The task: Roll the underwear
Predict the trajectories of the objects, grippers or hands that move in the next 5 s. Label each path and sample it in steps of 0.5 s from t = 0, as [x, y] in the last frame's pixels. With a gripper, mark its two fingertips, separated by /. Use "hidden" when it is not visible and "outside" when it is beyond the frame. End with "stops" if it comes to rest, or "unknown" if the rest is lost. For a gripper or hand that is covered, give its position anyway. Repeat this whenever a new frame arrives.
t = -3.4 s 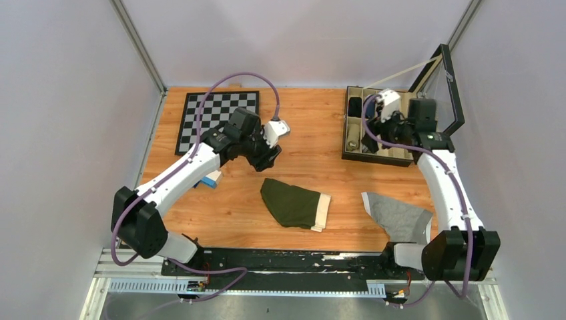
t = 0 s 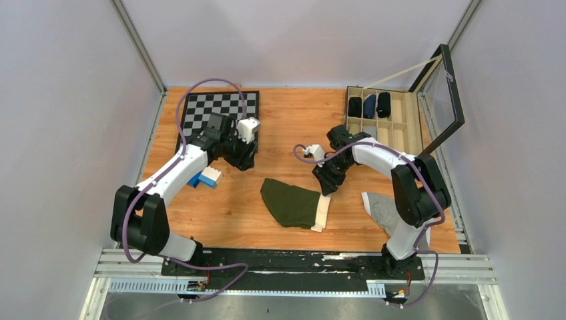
dark green underwear with cream waistband: [295, 204] [297, 204] [298, 204] [299, 204] [301, 204] [302, 205] [303, 205] [305, 205] stops
robot's left gripper: [244, 158]/[254, 165] [246, 158]/[255, 166] [260, 158]/[263, 167] [268, 174]/[269, 182] [269, 177]/[269, 184] [268, 164]/[268, 172] [267, 178]/[267, 182] [266, 185]/[266, 185] [266, 186]/[266, 186] [266, 186]/[266, 186] [264, 178]/[264, 178]
robot's right gripper: [324, 194]/[327, 189] [326, 197]/[328, 193] [325, 190]/[327, 184] [324, 197]/[327, 190] [325, 201]/[328, 194] [323, 202]/[326, 194] [323, 202]/[326, 194] [322, 197]/[325, 189] [323, 197]/[326, 190] [322, 194]/[323, 193] [327, 182]/[327, 181]

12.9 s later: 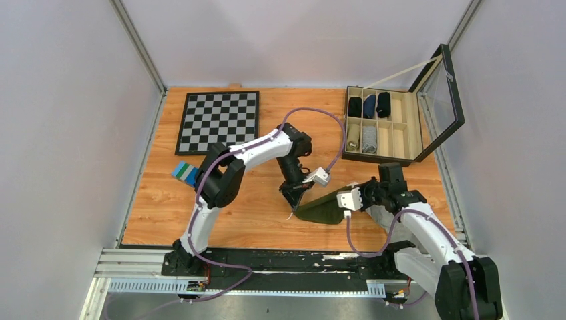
dark green underwear with cream waistband: [329, 206] [325, 203] [322, 199] [318, 196] [314, 192] [311, 189] [307, 185] [303, 182] stops
robot's left gripper: [295, 210]/[295, 210] [277, 194]/[277, 194] [270, 175]/[270, 175] [263, 152]/[266, 156] [265, 156]/[269, 160] [259, 160]/[263, 165] [278, 183]/[278, 191] [296, 202]/[296, 207] [300, 196]/[299, 203] stops
robot's right gripper: [355, 188]/[354, 187] [343, 184]/[342, 183] [330, 156]/[330, 155] [331, 146]/[334, 138] [337, 165]/[338, 161] [327, 185]/[328, 182] [351, 161]/[355, 156] [377, 149]/[395, 140] [371, 160]/[387, 151] [371, 166]/[388, 156] [366, 180]/[379, 166]

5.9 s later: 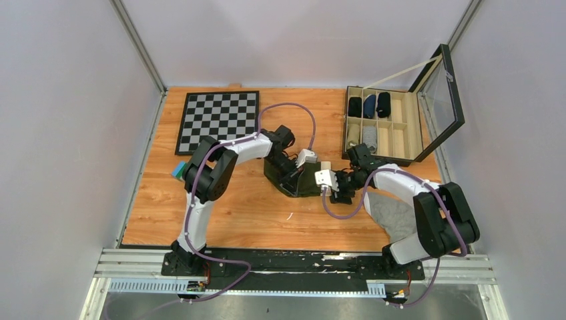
dark green underwear with cream waistband: [298, 179] [296, 179] [294, 180] [294, 181] [294, 183] [294, 197] [295, 193] [295, 190] stops
robot's left gripper: [297, 196]/[297, 196] [297, 198]/[297, 198] [296, 197]/[296, 197] [296, 197]/[296, 197] [293, 199]/[293, 199] [290, 210]/[290, 210] [291, 193]/[291, 193] [288, 184]/[288, 184] [288, 179]/[288, 179] [286, 170]/[288, 172] [298, 181]/[300, 181]
robot's right gripper: [332, 202]/[329, 187] [325, 195]/[324, 187] [327, 198]/[325, 189] [326, 199]/[324, 191] [325, 196]/[324, 195] [327, 215]/[327, 214] [327, 200]/[327, 199] [325, 186]/[325, 185] stops

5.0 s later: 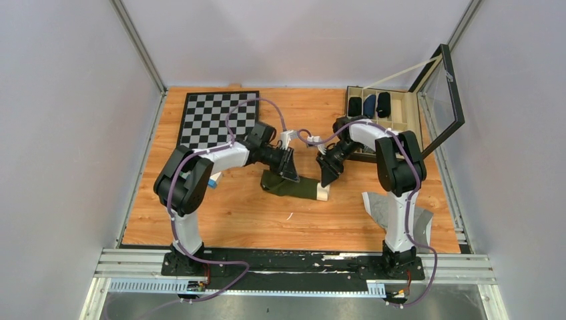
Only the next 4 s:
robot's left gripper: [298, 180]/[299, 180] [300, 179]/[302, 178] [283, 179]/[284, 179] [283, 178]/[286, 178] [286, 160]/[288, 161] [300, 181]/[302, 188] [308, 200]/[310, 209] stops
robot's right gripper: [323, 186]/[324, 184] [323, 193]/[324, 191] [323, 207]/[325, 207] [321, 208]/[323, 208] [316, 205]/[318, 205] [311, 203]/[313, 204] stops

